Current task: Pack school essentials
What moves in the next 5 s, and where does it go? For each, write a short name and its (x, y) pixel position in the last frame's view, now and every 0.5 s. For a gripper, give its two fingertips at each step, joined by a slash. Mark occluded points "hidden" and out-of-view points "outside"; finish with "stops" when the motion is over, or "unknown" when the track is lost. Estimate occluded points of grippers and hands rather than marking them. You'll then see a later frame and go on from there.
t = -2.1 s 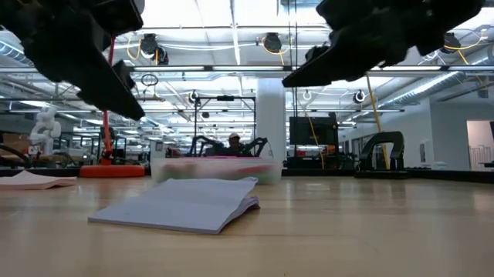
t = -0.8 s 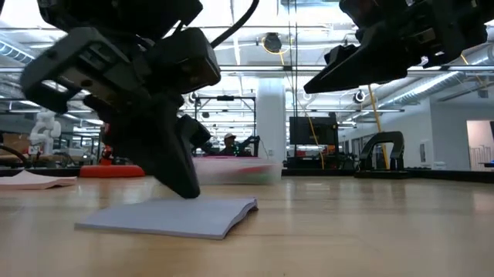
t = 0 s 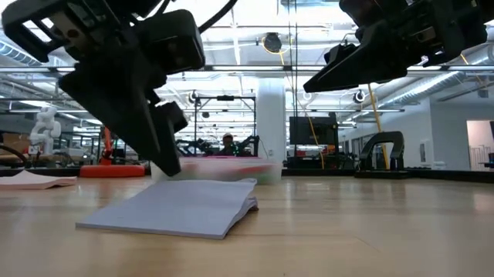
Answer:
lavender sticky note pad: (177, 209) (177, 209) (174, 211) (187, 167) (200, 123) (214, 78) (207, 97) (200, 115) (195, 131) (194, 136) (204, 135)
robot's left gripper: (175, 171)/(154, 157) (175, 188)/(156, 172) (172, 185)/(171, 184) (197, 128)/(197, 128) (202, 70)/(202, 70) (207, 33)/(207, 33) (200, 47)/(200, 47) (202, 79)/(202, 79) (201, 97)/(201, 97) (196, 107)/(196, 107) (211, 91)/(211, 91)

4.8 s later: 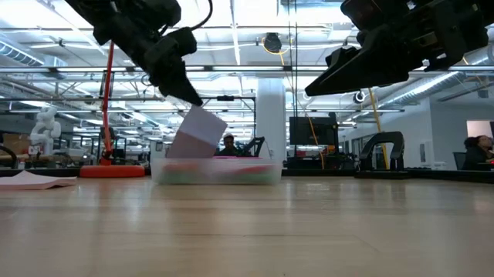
lavender sticky note pad: (196, 138) (217, 129) (218, 160) stops
robot's left gripper: (200, 105)/(200, 105) (226, 68)/(226, 68) (244, 85)/(244, 85) (206, 128)/(207, 128) (196, 147)/(196, 148) (197, 163)/(197, 165) (211, 161)/(210, 162) (217, 150)/(218, 151) (213, 154)/(212, 154) (213, 154)/(212, 154) (211, 129)/(211, 128)

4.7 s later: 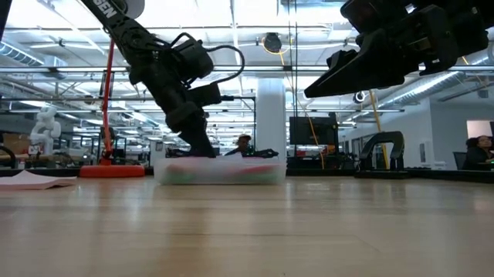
pink sticky note pad: (32, 182) (32, 182) (32, 182) (32, 182) (32, 182) (36, 182) (56, 182) (64, 183) (104, 188) (117, 189) (131, 192)
robot's left gripper: (212, 158)/(212, 158) (180, 120)/(179, 119) (69, 148)/(65, 149) (11, 152)/(11, 153) (16, 164)/(13, 167) outside (23, 167)/outside (70, 163)/(63, 171) (94, 177)/(94, 177) (95, 161)/(87, 160) (104, 193)/(89, 199)
robot's right gripper: (317, 88)/(306, 91) (319, 92)/(308, 95) (309, 69)/(300, 77) (304, 58)/(296, 67) (298, 57)/(292, 64) (298, 58)/(292, 65) (297, 54)/(291, 62) (298, 59)/(292, 66) (290, 71)/(285, 77) (194, 137)/(196, 134) (184, 141)/(184, 135)

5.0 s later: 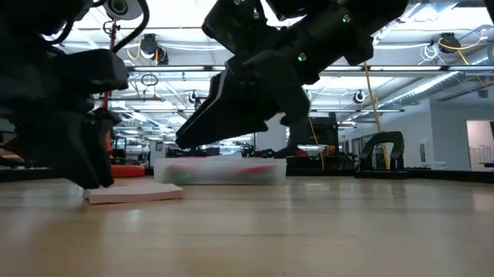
pink sticky note pad: (131, 192) (146, 191) (161, 190) (176, 191) (181, 191) (182, 190) (183, 185) (184, 182) (184, 181) (183, 176) (176, 184)
robot's left gripper: (104, 193)/(89, 199) (135, 179)/(134, 177) (145, 174)/(138, 174) (143, 204)/(137, 208) (142, 206)/(136, 210) (144, 206)/(139, 209) (144, 206)/(139, 209) (149, 202)/(144, 206) (149, 202)/(142, 206) (151, 197)/(142, 203) (147, 197)/(138, 204)
robot's right gripper: (184, 141)/(184, 135) (194, 155)/(189, 142) (185, 172)/(182, 158) (182, 195)/(178, 176) (197, 205)/(189, 185) (201, 201)/(194, 179) (201, 169)/(196, 151) (198, 163)/(193, 146) (197, 162)/(192, 145) (198, 152)/(194, 136) (201, 151)/(197, 136)

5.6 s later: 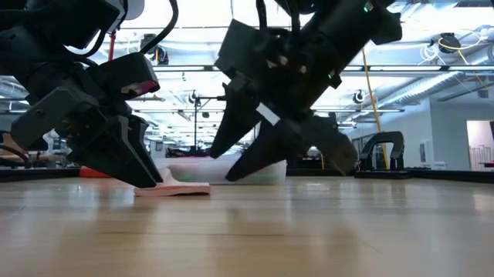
pink sticky note pad: (172, 187) (157, 187) (157, 188) (161, 189) (164, 189) (166, 189) (167, 189) (169, 185) (170, 179) stops
robot's left gripper: (144, 200)/(135, 206) (141, 146)/(131, 146) (151, 169)/(144, 172) (140, 200)/(134, 206) (140, 201)/(134, 207) (140, 201)/(136, 206) stops
robot's right gripper: (231, 173)/(218, 153) (222, 180)/(209, 159) (209, 178)/(196, 157) (209, 190)/(196, 167) (202, 192)/(187, 167) (180, 173)/(179, 156) (184, 185)/(183, 169) (204, 187)/(201, 166) (203, 178)/(197, 158) (200, 173)/(197, 164) (199, 170)/(197, 166)

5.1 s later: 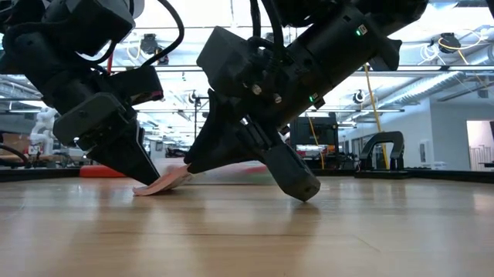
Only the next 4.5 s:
pink sticky note pad: (167, 180) (161, 179) (168, 165) (175, 158) (178, 162) (181, 159) (186, 153) (185, 154) stops
robot's left gripper: (144, 199)/(141, 204) (149, 181)/(143, 188) (170, 119)/(159, 122) (169, 142)/(166, 155) (168, 144)/(168, 146) (172, 140)/(172, 141) (176, 133)/(176, 133) stops
robot's right gripper: (199, 170)/(197, 166) (198, 169)/(197, 168) (196, 148)/(195, 147) (195, 130)/(195, 130) (208, 134)/(209, 127) (217, 138)/(218, 124) (207, 122)/(208, 117) (213, 131)/(213, 120) (213, 129)/(214, 123) (214, 128)/(214, 127)

